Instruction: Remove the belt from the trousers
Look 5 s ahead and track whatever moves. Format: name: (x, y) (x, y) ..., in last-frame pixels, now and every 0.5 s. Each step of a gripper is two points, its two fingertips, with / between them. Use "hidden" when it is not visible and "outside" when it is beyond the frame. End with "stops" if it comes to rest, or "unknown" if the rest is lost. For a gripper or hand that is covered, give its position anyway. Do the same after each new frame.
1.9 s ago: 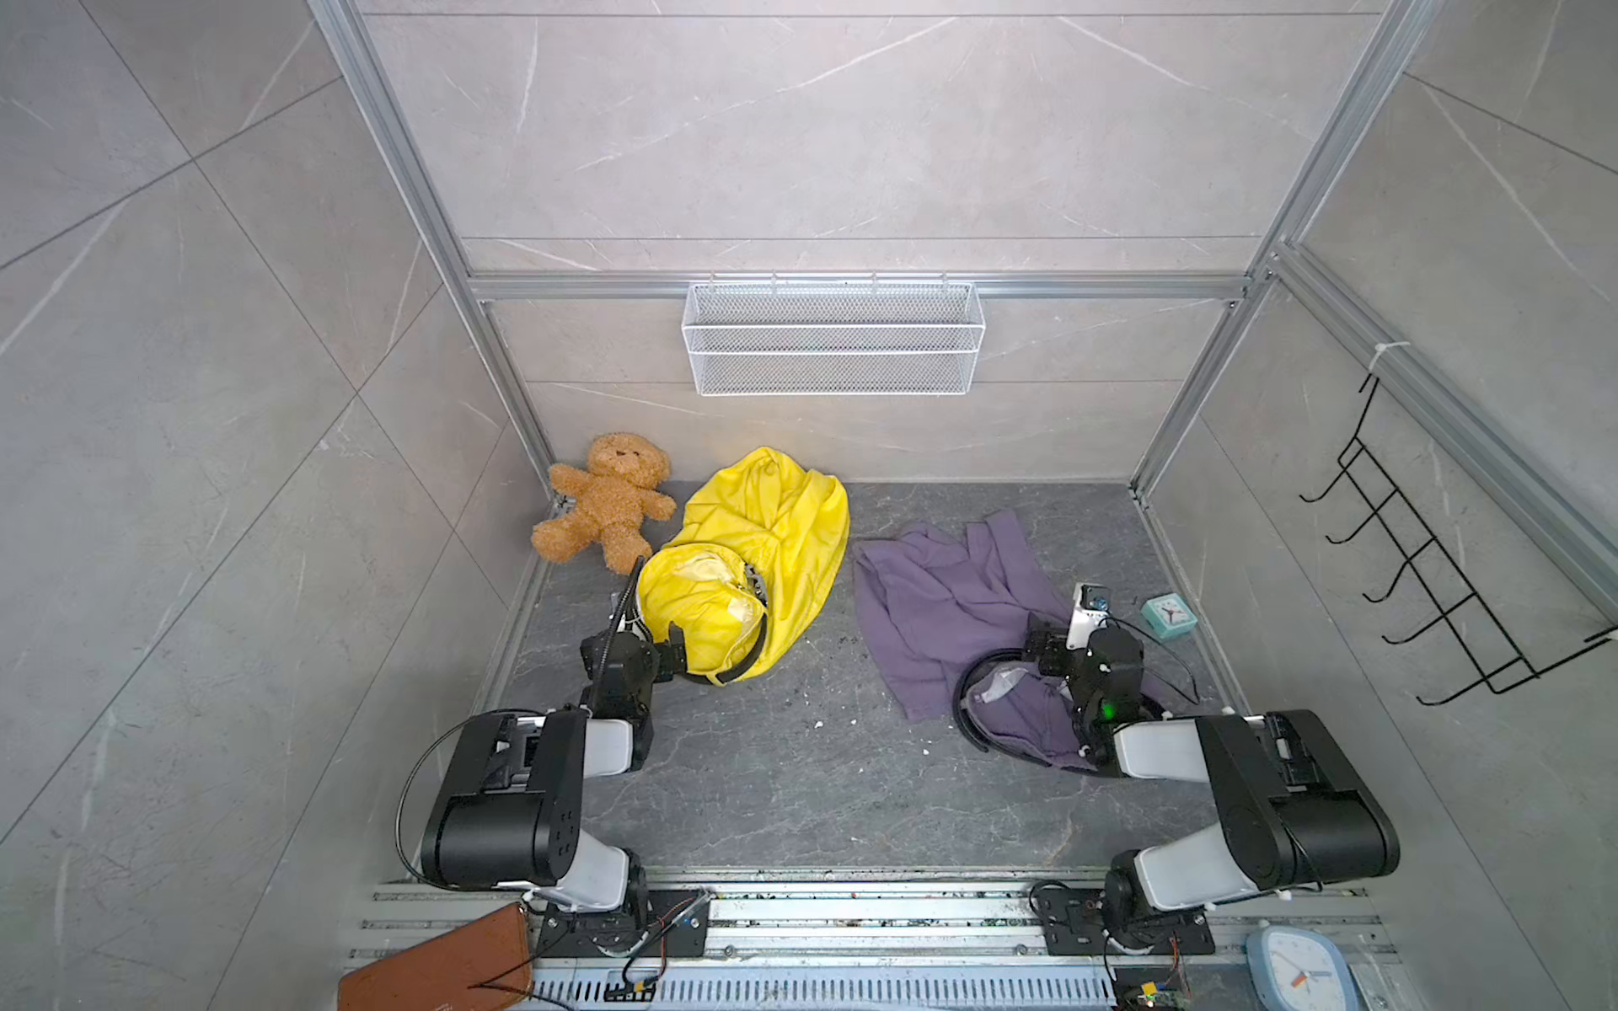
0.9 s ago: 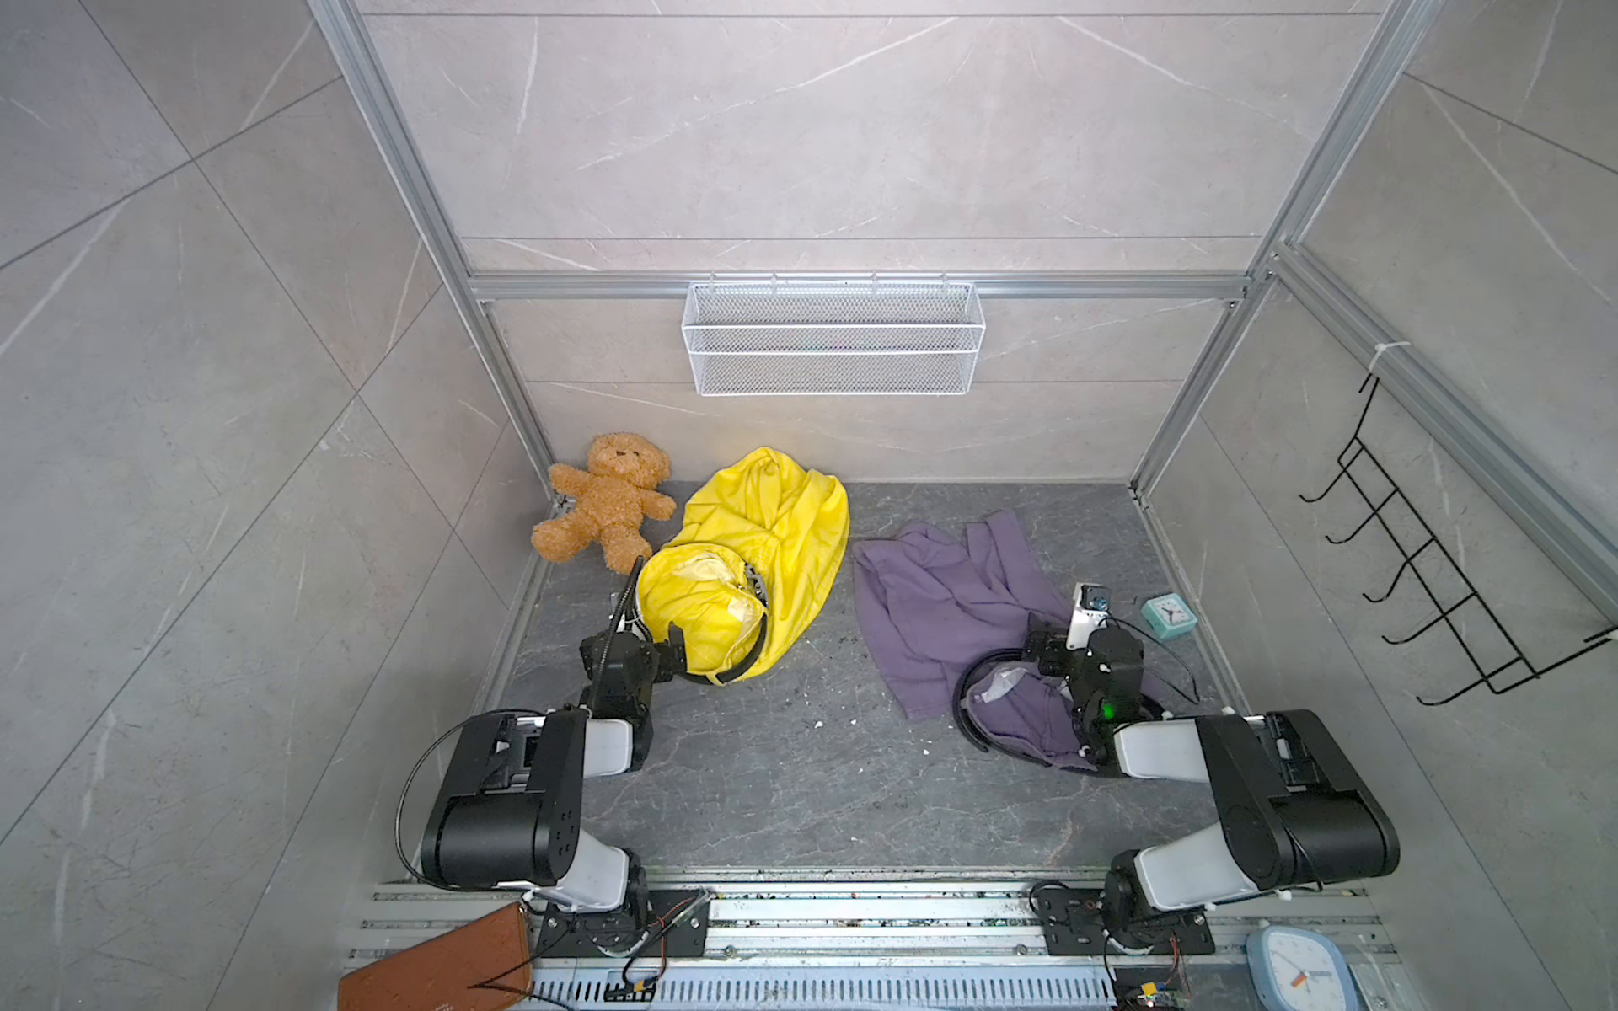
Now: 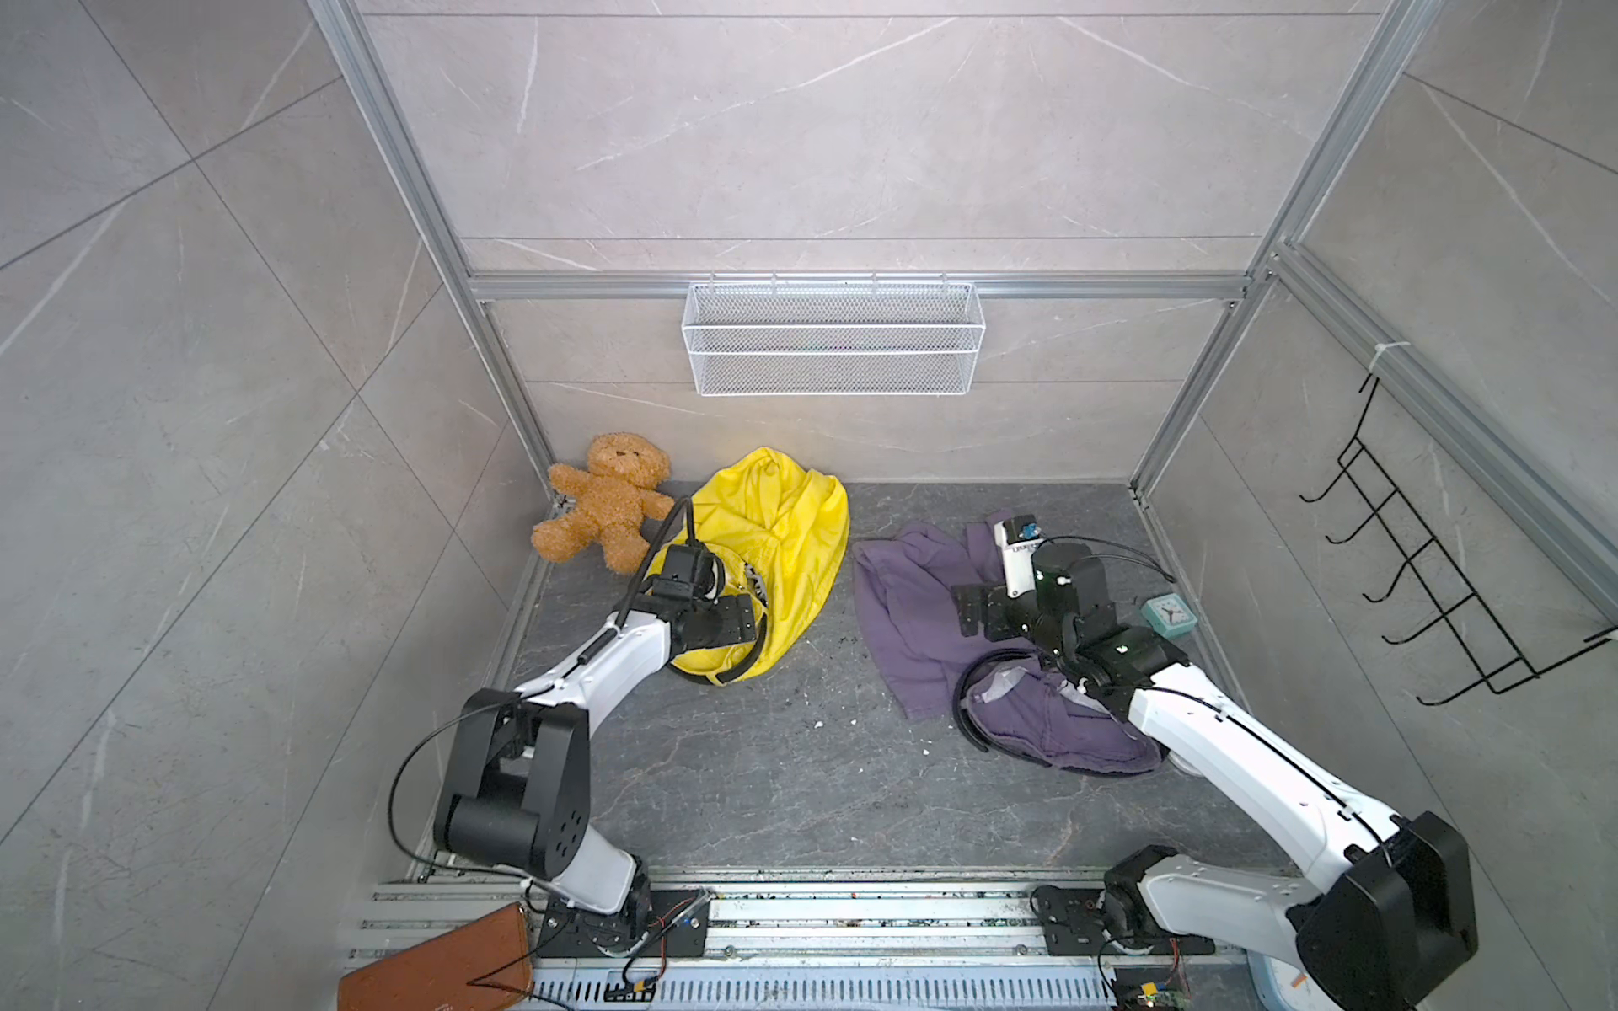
yellow trousers: (743, 561) (751, 571) (784, 618) (790, 628) (793, 631) (799, 635) (801, 637) (813, 650) stops
black belt: (703, 614) (720, 634) (799, 691) (805, 694) (808, 694) (812, 689) (824, 685) (849, 691) (859, 693) stops
robot's left gripper: (707, 633)/(755, 624) (792, 673)/(833, 672) (820, 709)/(873, 711) (685, 673)/(742, 663) (694, 661)/(748, 653) (708, 622)/(765, 625) (754, 675)/(803, 699) (764, 620)/(813, 651) (776, 651)/(819, 679) (788, 649)/(832, 678) (798, 649)/(833, 675)
robot's right gripper: (952, 591)/(1014, 578) (925, 612)/(987, 596) (908, 629)/(967, 615) (835, 676)/(866, 637) (841, 663)/(847, 654) (862, 636)/(868, 626) (872, 649)/(879, 639) (880, 647)/(887, 637) (883, 653)/(890, 643) stops

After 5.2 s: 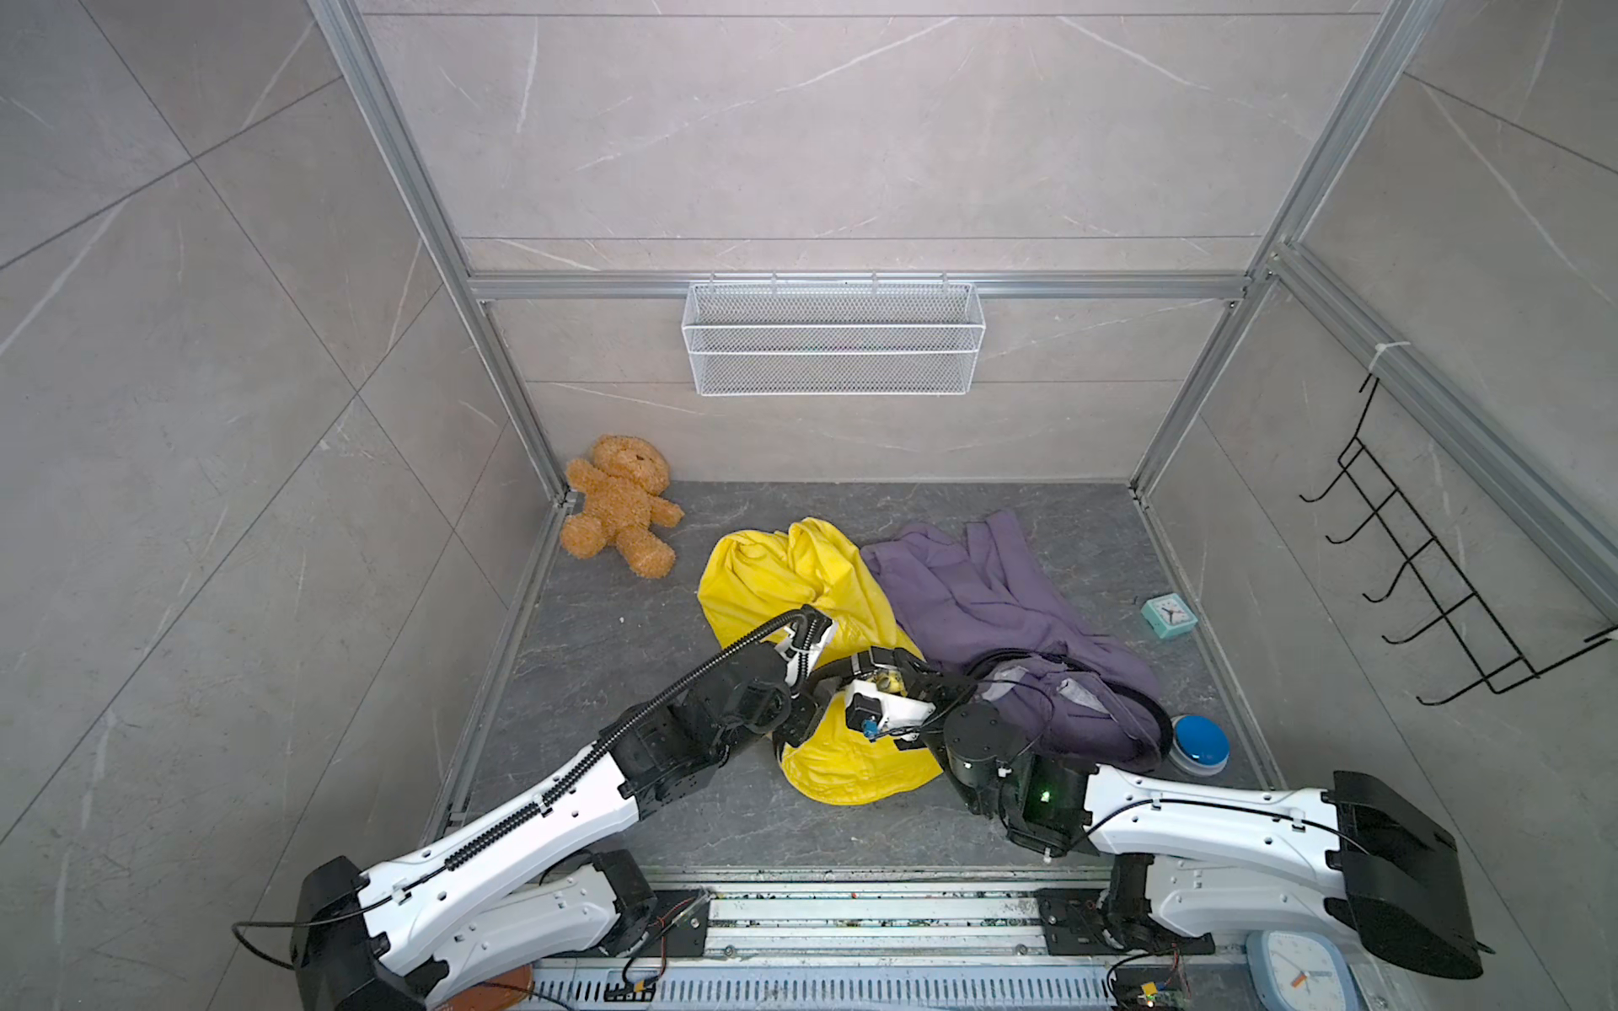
black belt: (862, 698) (866, 713) (867, 722) (859, 727) (850, 731) (845, 733) (841, 733) (839, 733) (833, 733) (827, 733) (838, 745)
robot's left gripper: (800, 655)/(833, 680) (805, 649)/(832, 676) (786, 653)/(815, 680) (813, 666)/(820, 672) (822, 664)/(822, 665) (811, 654)/(811, 655) (808, 658)/(809, 659) (798, 659)/(799, 660) (789, 661)/(790, 662) (717, 657)/(775, 686) (743, 696)/(799, 724)
robot's right gripper: (889, 663)/(895, 652) (888, 666)/(894, 654) (878, 671)/(885, 659) (870, 664)/(878, 653) (883, 699)/(919, 634) (884, 726)/(898, 652) (863, 706)/(877, 659) (851, 715)/(856, 683) (844, 719)/(848, 695) (847, 723)/(861, 696) (842, 739)/(852, 717)

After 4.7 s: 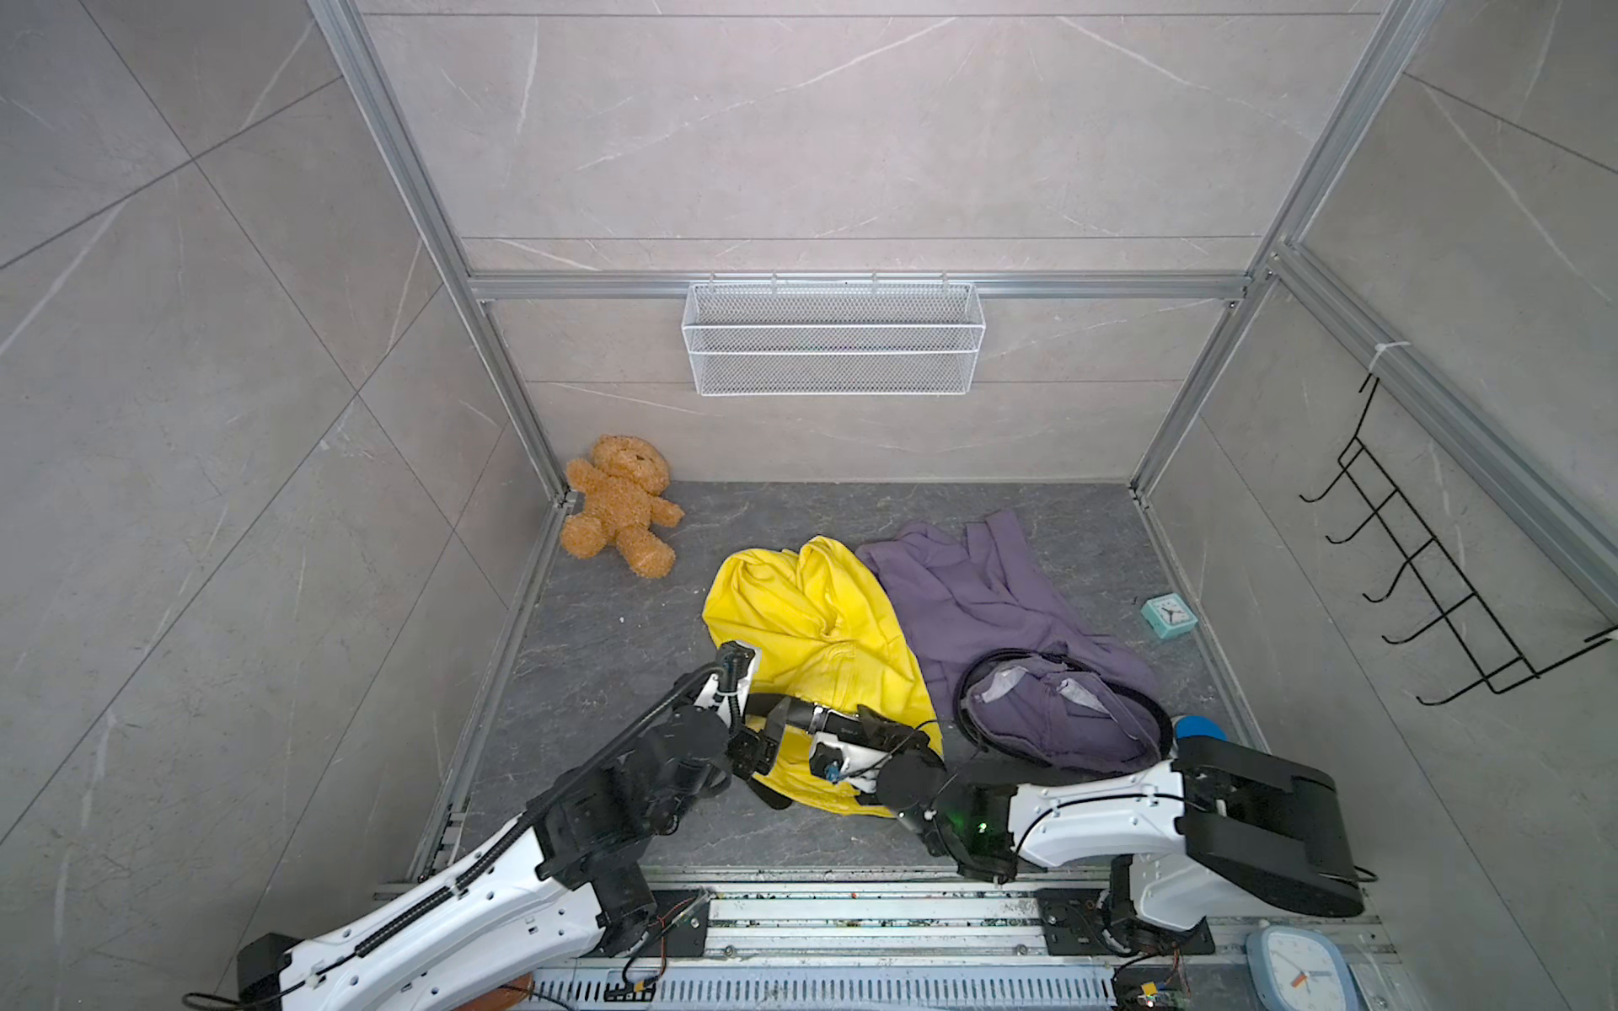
yellow trousers: (819, 675) (822, 667) (825, 664) (829, 664) (821, 659) (809, 647) (788, 634) (765, 628) (760, 616) (783, 594) (800, 587)
black belt: (832, 743) (842, 746) (853, 746) (861, 746) (868, 740) (847, 720) (816, 673) (789, 651) (790, 633) (830, 611) (859, 607)
robot's left gripper: (729, 675)/(785, 702) (749, 699)/(805, 736) (801, 683)/(836, 740) (817, 714)/(836, 754) (841, 743)/(845, 750) (809, 728)/(816, 736) (778, 701)/(787, 703) (754, 696)/(763, 695) (707, 690)/(752, 681) (686, 677)/(745, 669) (666, 674)/(730, 665)
robot's right gripper: (847, 734)/(858, 710) (848, 735)/(859, 714) (866, 732)/(873, 711) (870, 733)/(876, 712) (890, 741)/(899, 707) (877, 728)/(924, 669) (866, 709)/(904, 709) (795, 664)/(826, 670) (841, 606)/(843, 606) (841, 554)/(871, 533) (846, 656)/(876, 624)

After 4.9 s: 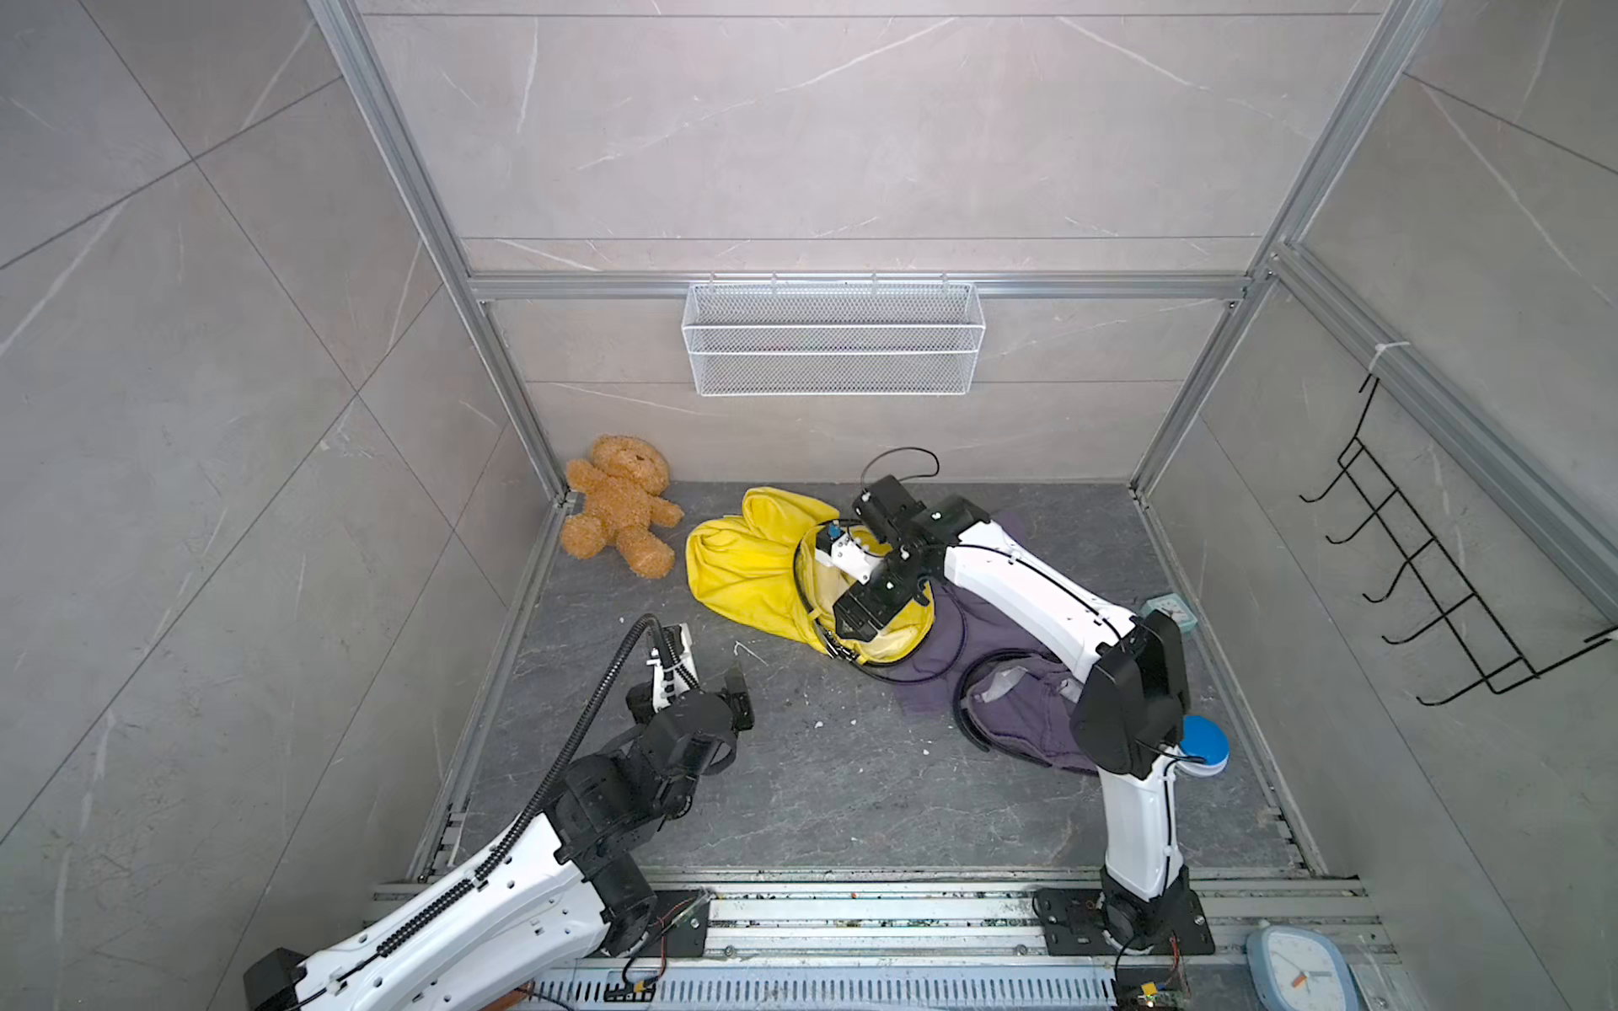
yellow trousers: (801, 576) (792, 630) (783, 683) (776, 723) (772, 714) (769, 705) (781, 700) (783, 699) (775, 693) stops
black belt: (862, 594) (846, 659) (830, 724) (819, 771) (829, 744) (840, 718) (848, 700) (853, 698) (859, 686) (866, 679) (871, 680)
robot's left gripper: (671, 675)/(735, 666) (670, 672)/(733, 665) (660, 639)/(726, 636) (655, 617)/(723, 621) (718, 680)/(772, 706) (708, 662)/(764, 686) (659, 664)/(721, 677) (655, 664)/(718, 675) (683, 653)/(741, 672) (751, 638)/(790, 680) (775, 630)/(807, 675)
robot's right gripper: (840, 635)/(870, 604) (821, 667)/(846, 637) (826, 698)/(831, 685) (857, 828)/(856, 813) (849, 742)/(856, 729) (842, 737)/(862, 682) (825, 806)/(837, 751) (831, 751)/(844, 720) (840, 740)/(842, 729) (861, 722)/(861, 712) (864, 725)/(864, 715)

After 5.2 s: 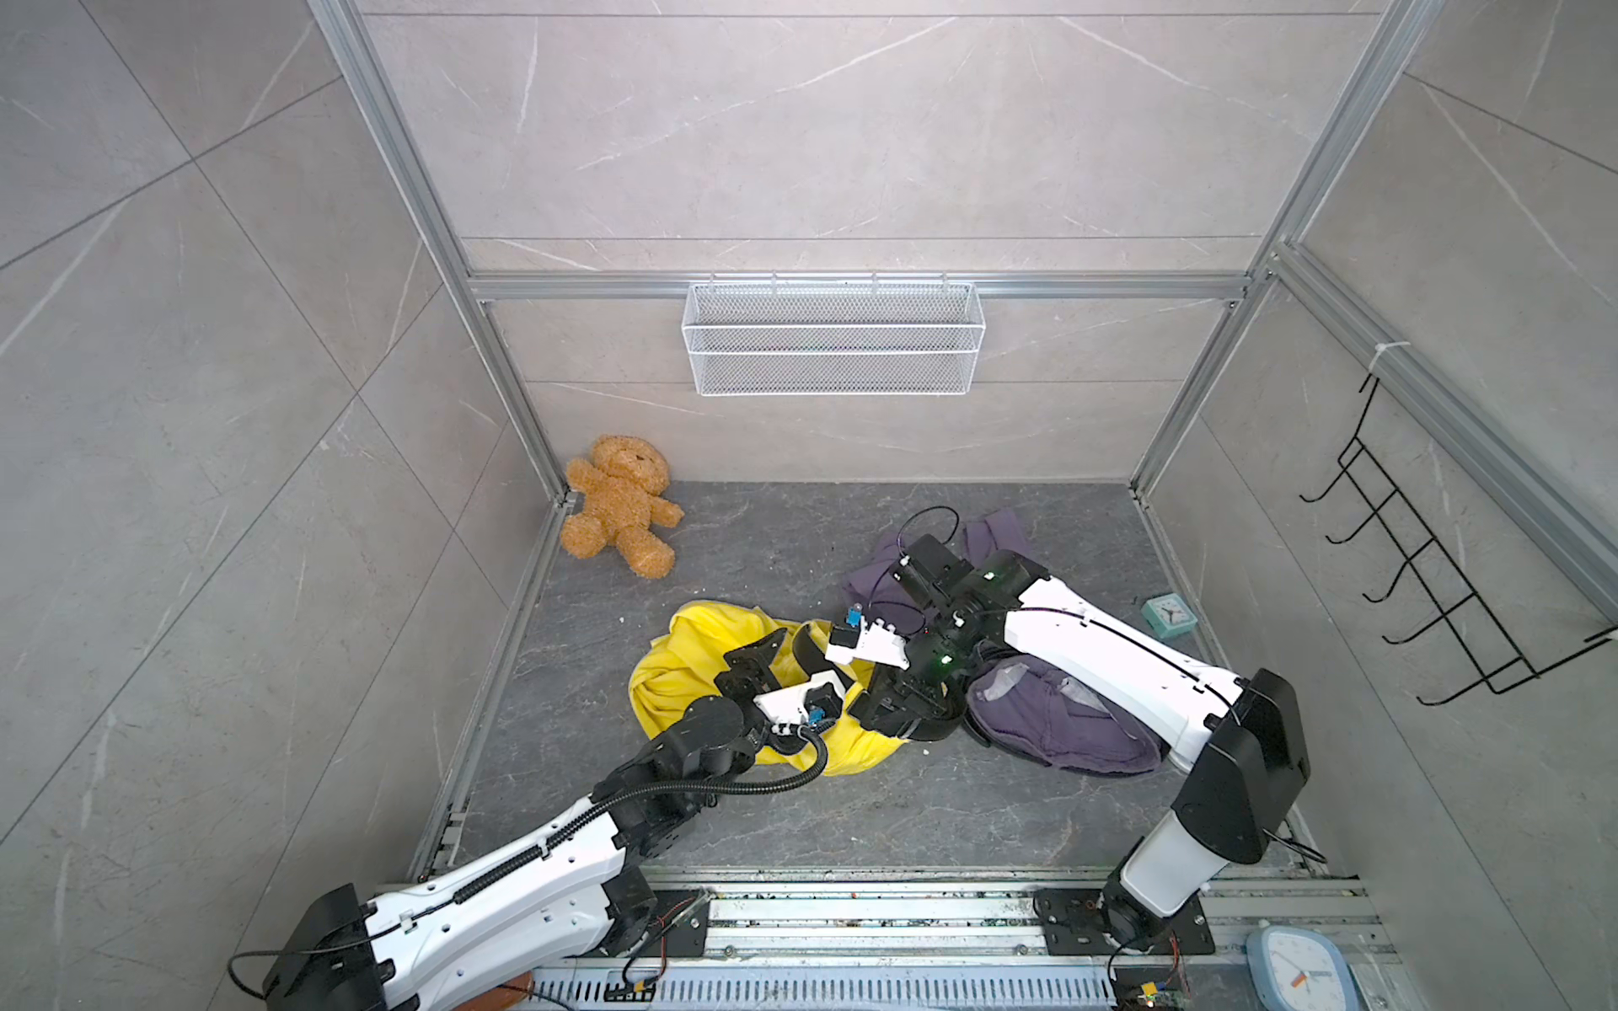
yellow trousers: (769, 687) (766, 687) (762, 704) (755, 708) (756, 705) (776, 723) stops
black belt: (872, 680) (874, 686) (857, 706) (844, 700) (837, 680) (839, 672) (840, 678) stops
robot's left gripper: (787, 633)/(815, 680) (820, 641)/(832, 672) (791, 666)/(792, 667) (768, 683)/(769, 685) (772, 687)/(774, 688) (728, 669)/(772, 699) (741, 650)/(784, 692) (762, 632)/(796, 669) (749, 632)/(783, 670) (753, 630)/(781, 664) (778, 638)/(795, 659)
robot's right gripper: (865, 728)/(864, 718) (868, 727)/(867, 717) (873, 701)/(877, 674) (857, 751)/(873, 697) (830, 691)/(841, 662) (851, 685)/(851, 658) (851, 699)/(850, 673) stops

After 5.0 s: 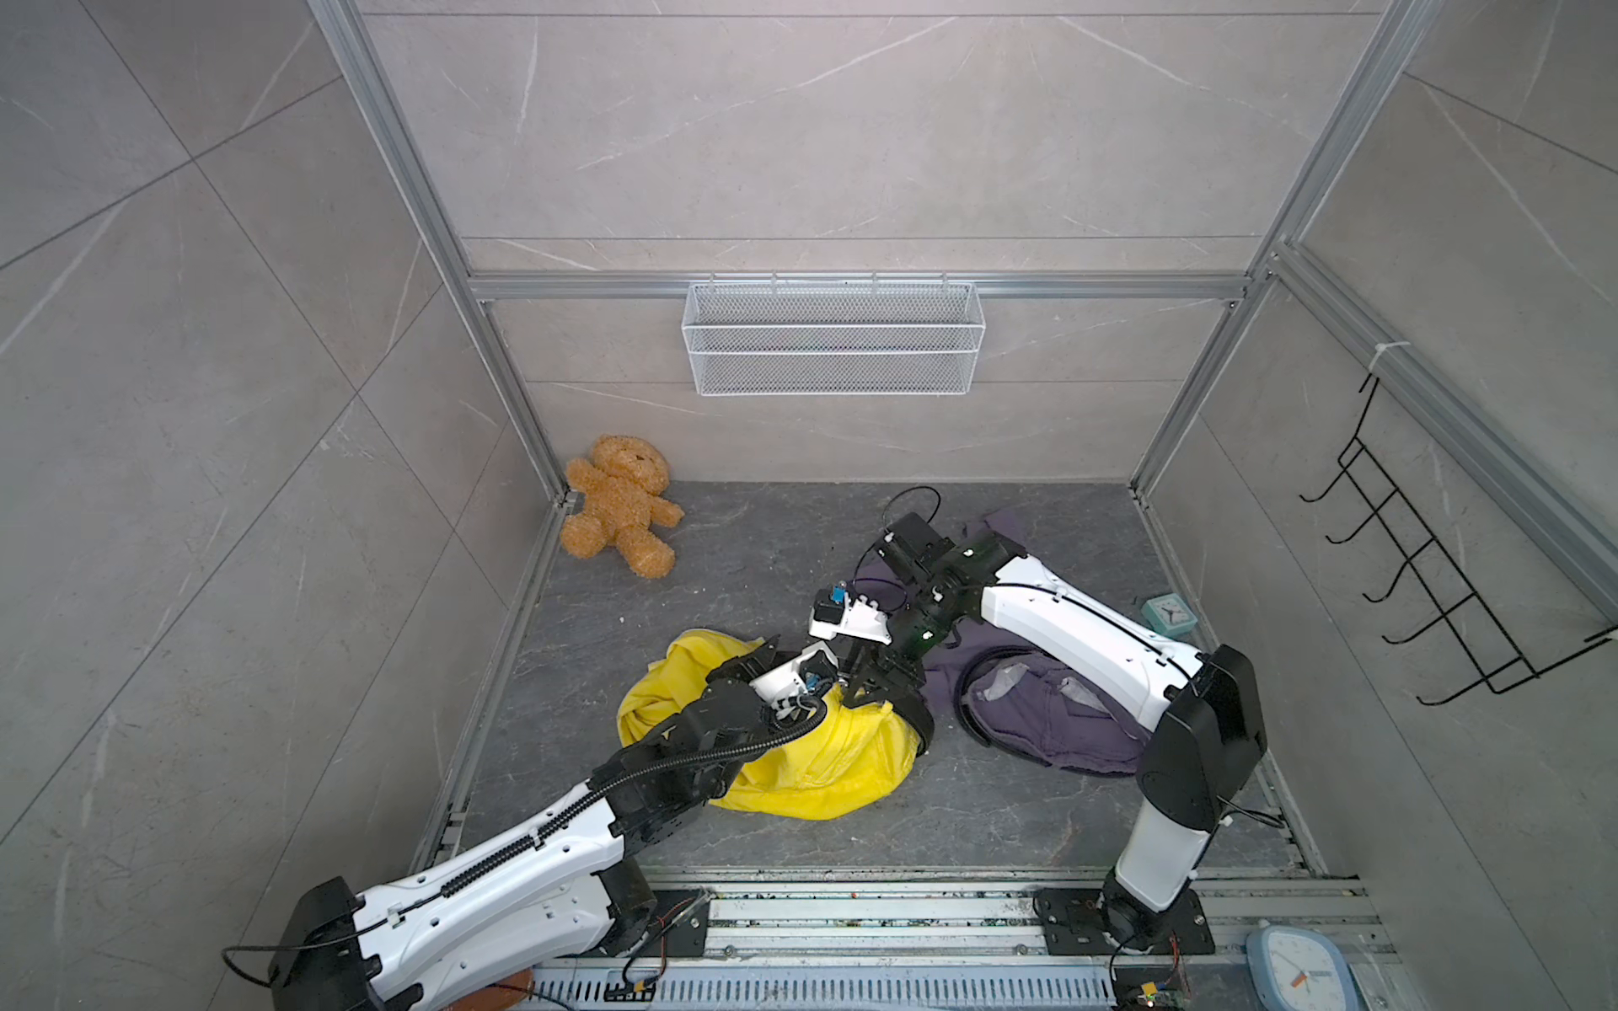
yellow trousers: (771, 730) (771, 736) (766, 736) (766, 736) (766, 736) (766, 736) (766, 736) (773, 737) (790, 739) (807, 742) (808, 747)
black belt: (844, 685) (847, 690) (842, 690) (842, 690) (842, 690) (843, 690) (844, 690) (850, 686) (863, 676) stops
robot's left gripper: (778, 638)/(795, 659) (782, 660)/(783, 661) (764, 674)/(765, 674) (758, 676)/(759, 676) (761, 675)/(762, 675) (762, 675)/(763, 676) (764, 675)/(764, 676) (777, 668)/(777, 669) (790, 662)/(791, 662) (821, 649)/(822, 649) (820, 656)/(820, 657)
robot's right gripper: (846, 706)/(845, 684) (843, 709)/(841, 683) (839, 721)/(851, 668) (806, 698)/(820, 645) (796, 700)/(806, 654) (794, 699)/(801, 663) (798, 700)/(802, 673) (812, 688)/(818, 662) (827, 677)/(833, 652) (857, 657)/(862, 636) (854, 668)/(859, 645)

